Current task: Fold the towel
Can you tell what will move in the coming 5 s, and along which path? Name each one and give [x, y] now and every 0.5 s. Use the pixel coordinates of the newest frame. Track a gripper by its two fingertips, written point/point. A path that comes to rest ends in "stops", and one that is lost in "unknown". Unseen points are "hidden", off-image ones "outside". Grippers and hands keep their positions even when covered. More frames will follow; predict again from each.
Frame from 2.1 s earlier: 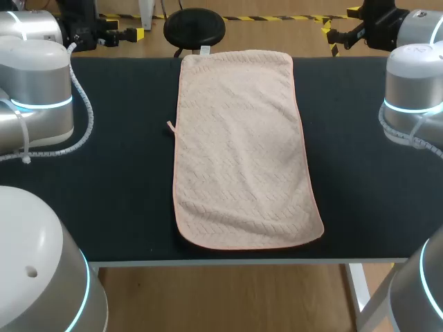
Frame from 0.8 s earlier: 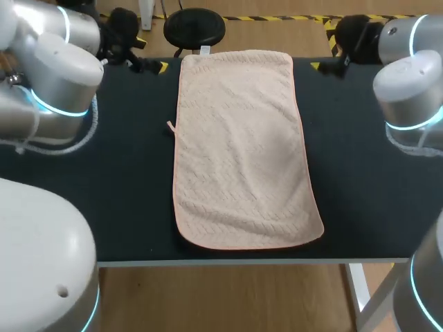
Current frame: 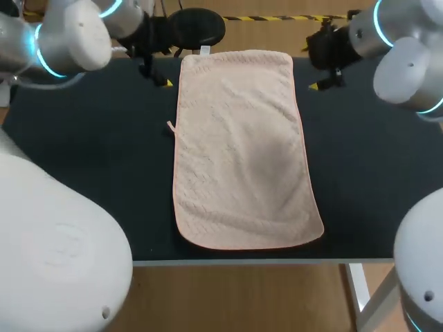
pink towel: [243, 152] [243, 152] [243, 152] [243, 152] [243, 152] [243, 152] [243, 152] [243, 151] [244, 150] [244, 143] [240, 109]
robot's left gripper: [171, 56]/[171, 84] [186, 76]/[181, 101] [190, 81]/[188, 106] [190, 84]/[189, 108] [194, 92]/[191, 116] [193, 103]/[191, 125] [196, 107]/[193, 129] [195, 112]/[193, 132] [196, 117]/[195, 123] [198, 101]/[198, 101] [186, 55]/[186, 55]
robot's right gripper: [310, 86]/[302, 55] [302, 106]/[294, 79] [292, 117]/[286, 92] [292, 118]/[286, 94] [289, 125]/[287, 102] [292, 133]/[291, 114] [290, 133]/[287, 115] [291, 134]/[288, 116] [290, 130]/[289, 123] [295, 111]/[295, 110] [299, 66]/[299, 66]

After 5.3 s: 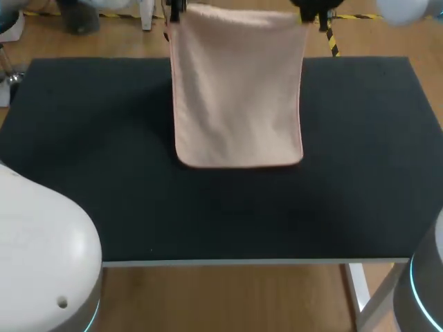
pink towel: [237, 86] [239, 54] [245, 61] [246, 84] [248, 105] [245, 122] [242, 130] [242, 133] stops
robot's left gripper: [185, 4]/[185, 4] outside [193, 1]/[193, 1] [198, 30]/[198, 30] [191, 61]/[191, 62] [196, 82]/[196, 83] [198, 90]/[198, 90] [203, 84]/[201, 94] [189, 79]/[186, 100] [168, 97]/[163, 117] [169, 94]/[163, 113]
robot's right gripper: [297, 21]/[297, 20] outside [308, 13]/[308, 12] [309, 47]/[309, 46] [318, 77]/[318, 76] [310, 98]/[310, 97] [299, 106]/[299, 105] [297, 103]/[298, 92] [301, 108]/[303, 83] [301, 114]/[301, 89] [301, 113]/[301, 88]

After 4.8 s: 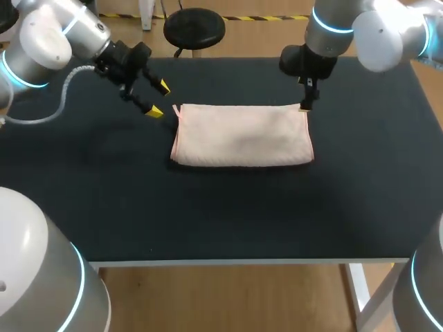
pink towel: [242, 136] [242, 136] [242, 136] [242, 136] [242, 136] [242, 136] [242, 136] [242, 136] [242, 135] [239, 134] [225, 133]
robot's right gripper: [301, 113]/[301, 88] [311, 101]/[316, 78] [325, 103]/[336, 87] [321, 105]/[333, 99] [316, 110]/[324, 117] [310, 118]/[321, 128] [300, 123]/[312, 135] [291, 125]/[304, 136] [284, 126]/[296, 135] [279, 126]/[281, 127] [238, 120]/[239, 121]

